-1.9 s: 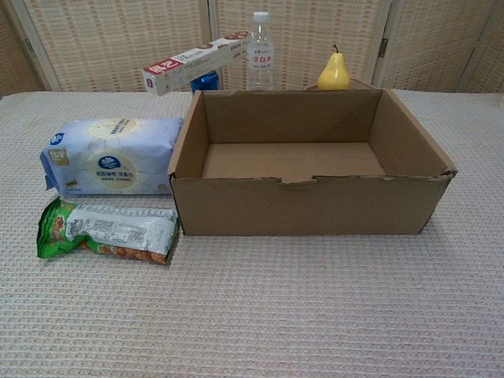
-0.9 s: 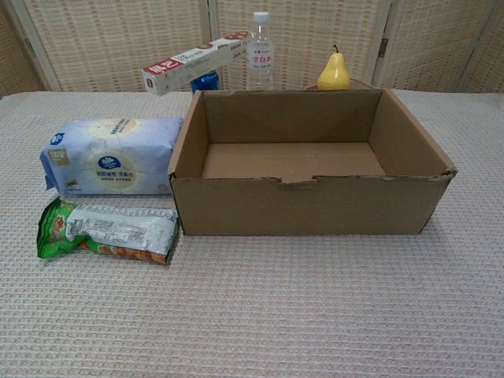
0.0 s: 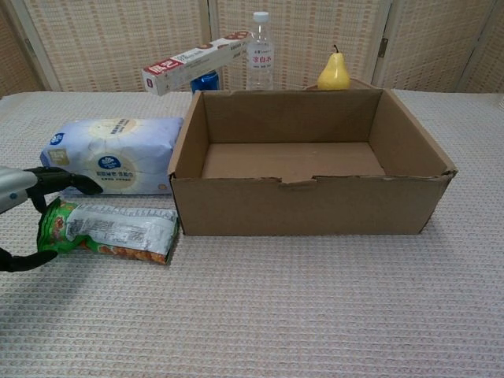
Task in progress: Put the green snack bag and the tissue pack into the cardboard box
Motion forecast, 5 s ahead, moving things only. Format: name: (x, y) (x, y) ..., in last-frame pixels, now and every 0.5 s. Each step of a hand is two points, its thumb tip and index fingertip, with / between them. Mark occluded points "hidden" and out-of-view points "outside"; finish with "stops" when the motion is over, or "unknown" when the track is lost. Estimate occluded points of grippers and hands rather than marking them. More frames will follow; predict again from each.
green snack bag: (108, 232) (108, 232) (106, 233) (79, 223) (56, 166) (112, 93) (221, 59) (279, 71) (268, 154) (265, 174) (265, 174)
grey robot hand with black fingers: (57, 254)/(102, 191) (81, 240)/(122, 188) (84, 246)/(116, 212) (61, 240)/(72, 214) (22, 185)/(32, 160) (85, 112)/(94, 84) (204, 79)/(210, 47) (260, 87)/(262, 59) (245, 82)/(278, 19) (127, 95)/(170, 33) (78, 126)/(118, 70)

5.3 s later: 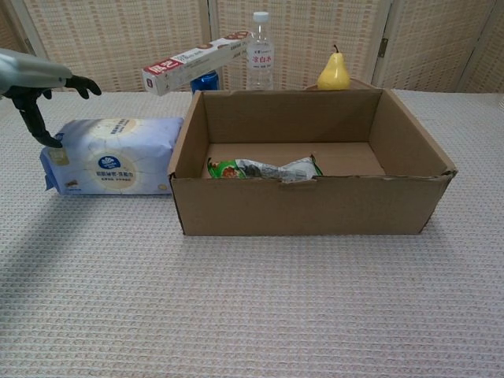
light blue tissue pack: (112, 156) (112, 156) (112, 156) (110, 155) (99, 148) (72, 125) (47, 81) (56, 31) (143, 11) (264, 21) (317, 37)
grey robot hand with black fingers: (62, 146)/(100, 94) (80, 159)/(117, 108) (93, 166)/(128, 115) (91, 169)/(120, 121) (81, 158)/(104, 113) (50, 133)/(76, 85) (18, 87)/(48, 37) (25, 33)/(53, 0) (114, 11)/(136, 0) (232, 27)/(248, 0) (284, 48)/(296, 0)

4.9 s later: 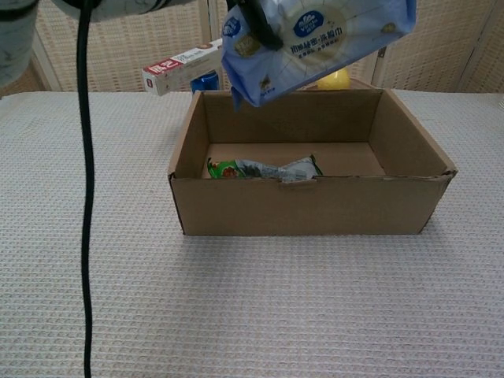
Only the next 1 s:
light blue tissue pack: (315, 35) (310, 70) (321, 122)
grey robot hand with black fingers: (281, 46)/(295, 0) (276, 64)/(289, 1) (243, 53)/(264, 1)

